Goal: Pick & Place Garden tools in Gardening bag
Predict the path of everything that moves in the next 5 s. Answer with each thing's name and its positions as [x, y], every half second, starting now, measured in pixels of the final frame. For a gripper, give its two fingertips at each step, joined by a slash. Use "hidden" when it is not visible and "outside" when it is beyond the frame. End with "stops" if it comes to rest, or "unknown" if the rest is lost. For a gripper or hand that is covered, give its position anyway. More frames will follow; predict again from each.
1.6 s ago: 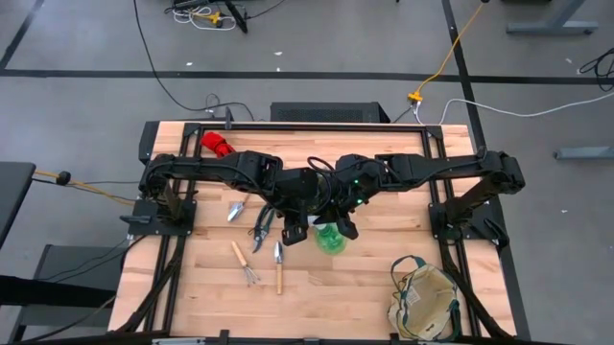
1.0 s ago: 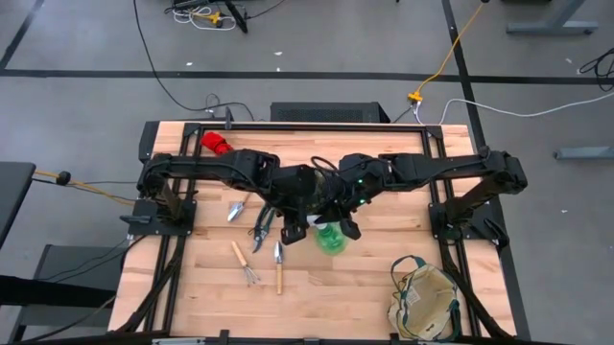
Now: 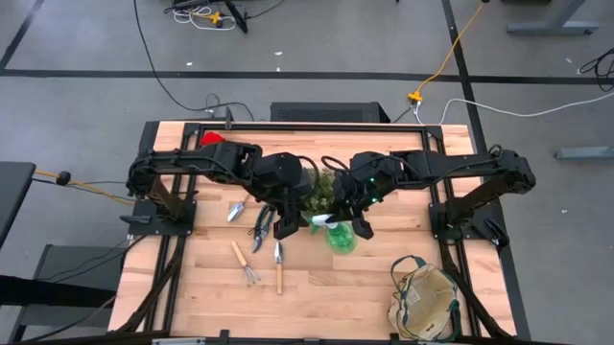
green spray bottle: [337, 234] [350, 232] [363, 229] [374, 244] [384, 264] [401, 276] [421, 285] [438, 294] [444, 301] [450, 309] [436, 320]
robot's left gripper: [306, 211]/[307, 226] [297, 207]/[297, 220] [293, 201]/[293, 214] [293, 205]/[292, 211] [292, 210]/[292, 210] [294, 210]/[294, 211] [297, 209]/[297, 209] [296, 212]/[296, 212] [300, 206]/[300, 207] [306, 206]/[306, 206] [304, 214]/[304, 214]
robot's right gripper: [327, 220]/[326, 217] [340, 215]/[339, 211] [361, 221]/[359, 217] [381, 245]/[379, 241] [394, 267]/[391, 263] [440, 279]/[435, 276] [454, 273]/[450, 270] [453, 306]/[449, 303] [464, 317]/[459, 315] [465, 321]/[460, 319] [448, 340]/[443, 338]

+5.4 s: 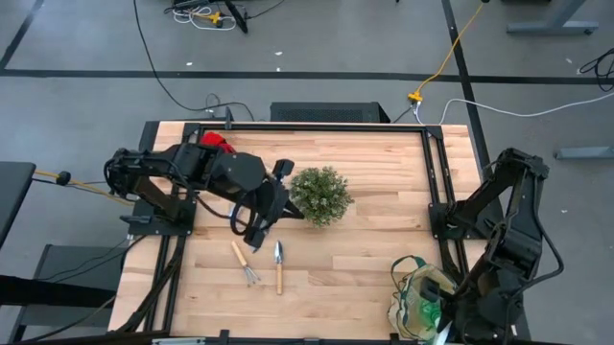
green spray bottle: [434, 317] [434, 319] [431, 321] [427, 323] [424, 325] [421, 326] stops
robot's right gripper: [447, 335]/[443, 332] [450, 335]/[446, 333] [444, 339]/[440, 337] [441, 343]/[437, 341] [433, 338]/[429, 336] [431, 342]/[427, 339] [434, 343]/[427, 340] [437, 343]/[425, 338] [426, 320]/[416, 311] [418, 315]/[412, 307] [404, 299]/[403, 297]

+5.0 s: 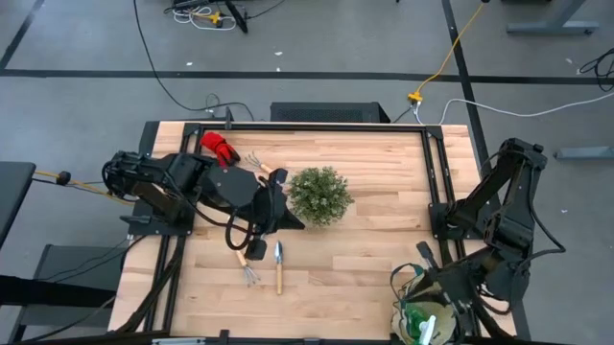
robot's left gripper: [303, 226]/[303, 227] [302, 222]/[302, 222] [287, 190]/[287, 190] [274, 193]/[274, 193] [258, 228]/[258, 228] [250, 243]/[250, 243] [247, 255]/[247, 255] [249, 247]/[249, 247] [229, 225]/[229, 225] [228, 218]/[228, 218] [237, 228]/[237, 228]
robot's right gripper: [404, 299]/[403, 297] [387, 284]/[387, 284] [374, 267]/[374, 267] [367, 257]/[367, 257] [367, 256]/[367, 256] [367, 257]/[367, 257] [367, 257]/[367, 257] [367, 259]/[367, 259] [368, 261]/[368, 261] [366, 258]/[366, 258] [362, 251]/[362, 251]

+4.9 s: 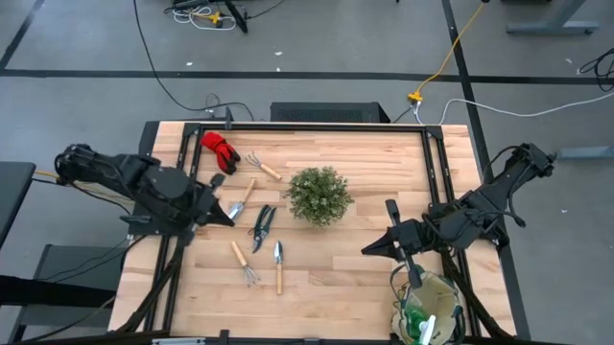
robot's left gripper: [235, 225]/[235, 226] [240, 243]/[240, 243] [238, 244]/[238, 244] [241, 247]/[236, 253] [243, 253]/[232, 262] [241, 254]/[231, 262] [241, 256]/[231, 264] [242, 255]/[232, 263] stops

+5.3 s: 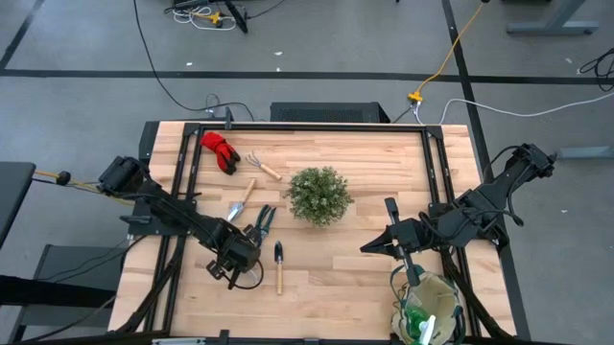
wooden-handled hand rake: [245, 261] [245, 262] [246, 263] [247, 263] [251, 265] [262, 267] [293, 243] [316, 210] [324, 177] [329, 175] [330, 190]
robot's left gripper: [247, 254]/[238, 263] [247, 255]/[239, 263] [245, 258]/[239, 263] [243, 260]/[240, 263] [246, 263]/[242, 267] [258, 266]/[254, 270] [292, 251]/[288, 256] [314, 208]/[312, 214] [323, 174]/[322, 180] [332, 169]/[330, 175] [332, 182]/[329, 188]
robot's right gripper: [362, 250]/[362, 250] [362, 250]/[362, 250] [362, 250]/[362, 250] [362, 250]/[362, 250] [362, 250]/[362, 250] [362, 250]/[362, 250] [360, 245]/[360, 245] [360, 244]/[360, 244] [359, 220]/[359, 214] [355, 209]/[360, 193] [353, 213]/[358, 195]

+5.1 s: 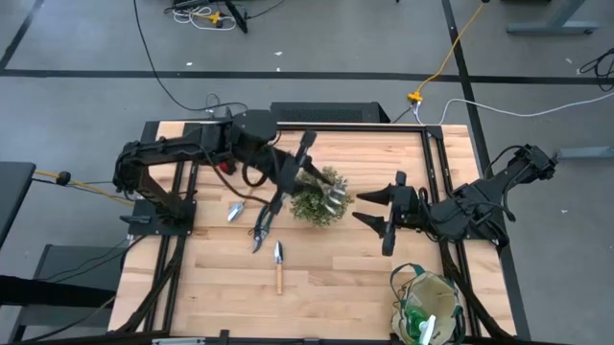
wooden-handled hand rake: [330, 194] [325, 207] [323, 207] [324, 202] stops
robot's left gripper: [332, 185]/[328, 192] [331, 199]/[327, 205] [331, 199]/[328, 203] [333, 196]/[329, 199] [334, 190]/[331, 192] [334, 187]/[330, 190] [333, 187]/[330, 190] [333, 187]/[330, 189] [333, 189]/[328, 194] [331, 189]/[325, 197] [320, 182]/[314, 193]
robot's right gripper: [353, 213]/[357, 196] [350, 203]/[355, 192] [347, 179]/[351, 179] [343, 162]/[344, 168] [334, 157]/[334, 164] [320, 156]/[319, 163] stops

